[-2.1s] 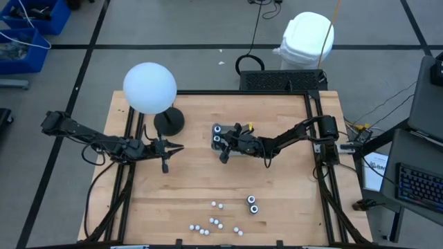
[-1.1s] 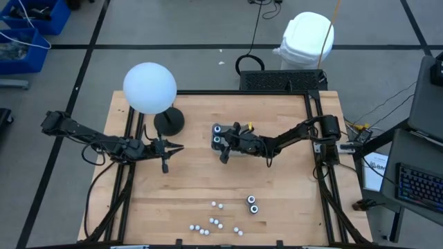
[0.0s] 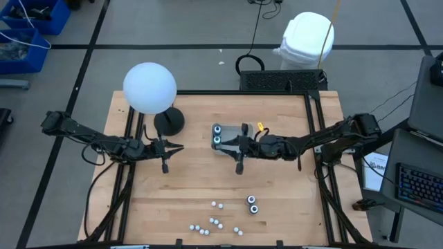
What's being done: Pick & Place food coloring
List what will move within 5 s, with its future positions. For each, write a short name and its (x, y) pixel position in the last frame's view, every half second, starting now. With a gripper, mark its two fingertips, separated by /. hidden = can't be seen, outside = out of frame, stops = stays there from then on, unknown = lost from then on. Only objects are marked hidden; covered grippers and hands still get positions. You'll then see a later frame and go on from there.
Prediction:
robot's right gripper: (219, 148)/(220, 143) (220, 153)/(220, 153) (220, 167)/(220, 167) (230, 197)/(230, 197) (241, 207)/(241, 207) (244, 198)/(244, 198) (246, 197)/(246, 196) (248, 202)/(245, 191) (253, 199)/(250, 189) (253, 200)/(249, 190) (250, 202)/(247, 192)

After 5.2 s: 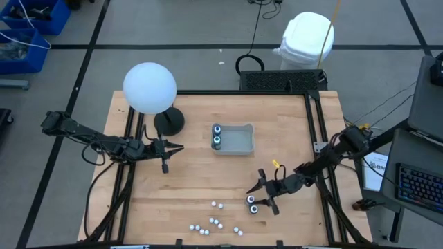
purple food coloring bottle: (251, 201) (250, 200) (249, 198) (249, 190) (247, 183) (245, 180) (240, 166) (237, 151) (235, 141) (231, 133) (225, 123)
robot's right gripper: (249, 203)/(246, 194) (248, 203)/(245, 195) (247, 200)/(245, 194) (247, 191)/(245, 185) (244, 184)/(243, 178) (243, 180)/(242, 174) (236, 166)/(236, 160) (233, 150)/(234, 145) (233, 137)/(235, 132) (225, 133)/(227, 128) (221, 119)/(223, 115)

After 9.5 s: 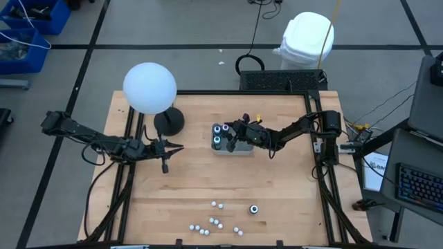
robot's right gripper: (220, 129)/(224, 122) (221, 125)/(226, 118) (224, 123)/(226, 119) (220, 130)/(220, 130) (218, 150)/(218, 150) (221, 171)/(221, 171) (227, 192)/(227, 192) (236, 212)/(236, 212) (245, 210)/(245, 210) (253, 200)/(253, 200) (255, 203)/(253, 200)

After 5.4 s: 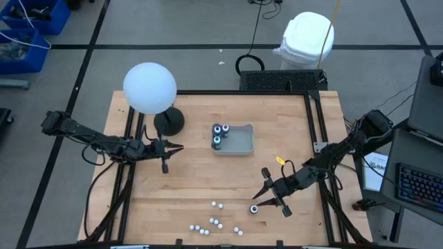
dark food coloring bottle: (253, 209) (253, 209) (253, 209) (253, 209) (253, 209) (253, 209) (253, 208) (254, 200) (250, 196) (245, 187) (238, 173)
robot's right gripper: (255, 205)/(252, 199) (254, 215)/(250, 207) (254, 213)/(248, 202) (252, 215)/(247, 204) (251, 215)/(246, 206) (250, 213)/(247, 208) (250, 213)/(248, 207) (252, 204)/(250, 198) (246, 199)/(244, 192) (243, 191)/(241, 185) (235, 171)/(234, 165)

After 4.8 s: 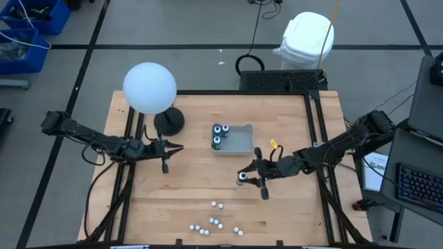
dark food coloring bottle: (242, 178) (233, 166) (227, 152) (227, 138) (226, 135) (226, 136) (223, 138) stops
robot's right gripper: (238, 179)/(237, 173) (229, 164)/(229, 158) (221, 151)/(222, 146) (222, 133)/(223, 128) (222, 133)/(224, 128) (220, 133)/(222, 129) (218, 136)/(220, 131) (220, 138)/(222, 133) stops

